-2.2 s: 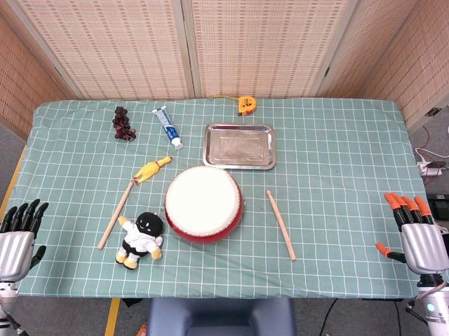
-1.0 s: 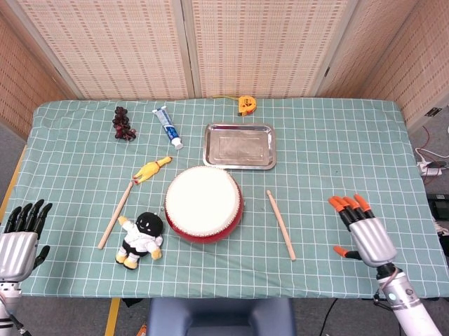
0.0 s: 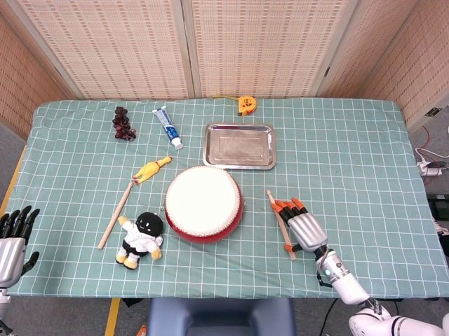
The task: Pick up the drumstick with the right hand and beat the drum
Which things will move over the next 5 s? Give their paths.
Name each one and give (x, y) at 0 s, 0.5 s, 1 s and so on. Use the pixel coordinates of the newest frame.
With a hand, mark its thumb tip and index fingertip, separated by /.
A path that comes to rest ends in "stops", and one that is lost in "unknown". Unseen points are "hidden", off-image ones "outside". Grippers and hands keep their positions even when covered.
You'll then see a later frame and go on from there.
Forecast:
wooden drumstick: (281, 225) (285, 219) (286, 217) (286, 217) (282, 219) (275, 225) (274, 225) (274, 225) (274, 225) (274, 224) (278, 214)
right robot hand: (285, 246)/(272, 204) (299, 232)/(290, 190) (294, 220)/(286, 186) (283, 213)/(275, 186) (273, 221)/(263, 194) (266, 236)/(251, 211) (272, 235)/(260, 215) (267, 228)/(257, 213) (266, 229)/(258, 218) (265, 228)/(259, 222) (273, 216)/(269, 208)

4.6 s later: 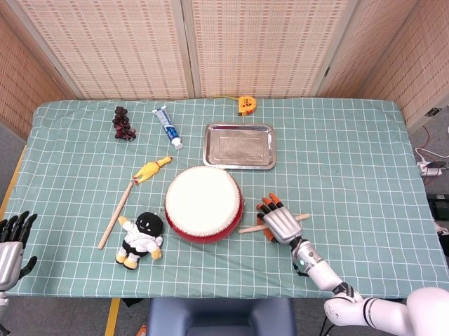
wooden drumstick: (274, 224) (279, 212) (290, 197) (299, 189) (300, 189) (313, 196) (309, 200) (305, 202) (303, 201) (299, 203) (292, 211)
right robot hand: (265, 228)/(260, 223) (275, 212)/(272, 204) (291, 195)/(288, 186) (302, 185)/(295, 178) (302, 188)/(290, 179) (300, 198)/(291, 192) (290, 213)/(283, 208) (283, 221)/(282, 218) (280, 220)/(287, 218) (281, 214)/(289, 218) (280, 216)/(288, 220)

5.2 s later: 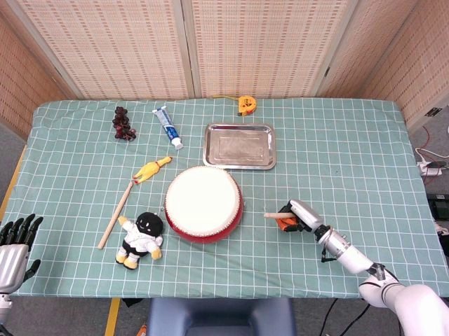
wooden drumstick: (288, 215) (285, 204) (273, 188) (257, 179) (248, 174) (247, 172) (248, 173) (249, 177) (243, 176) (240, 175) (245, 177)
right robot hand: (278, 220)/(287, 223) (279, 210)/(286, 214) (269, 195)/(275, 200) (254, 185)/(260, 191) (245, 179)/(251, 185) (243, 178)/(249, 183) (244, 179)/(250, 184) (246, 183)/(251, 187) (239, 182)/(246, 187) (236, 180)/(243, 185) (241, 183)/(248, 187)

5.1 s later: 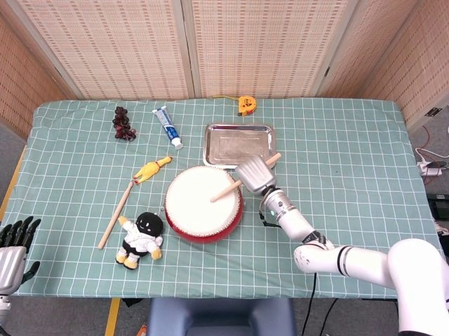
wooden drumstick: (246, 178) (241, 175) (243, 175) (242, 173) (246, 174) (244, 174) (251, 168) (265, 152) (260, 148) (259, 153) (260, 153)
left robot hand: (38, 262)/(40, 220) (38, 262)/(40, 219) (38, 262)/(39, 220) (38, 262)/(39, 219) (37, 263)/(39, 220) (36, 263)/(38, 220) (35, 263)/(37, 221) (33, 264)/(34, 222) (29, 265)/(30, 222) stops
right robot hand: (243, 183)/(249, 188) (237, 180)/(244, 185) (239, 181)/(246, 185) (237, 179)/(244, 183) (242, 180)/(248, 185) (241, 179)/(247, 184) (246, 174)/(252, 178) (260, 156)/(265, 160) (253, 152)/(257, 154) (250, 162)/(246, 130) (248, 163)/(241, 123)

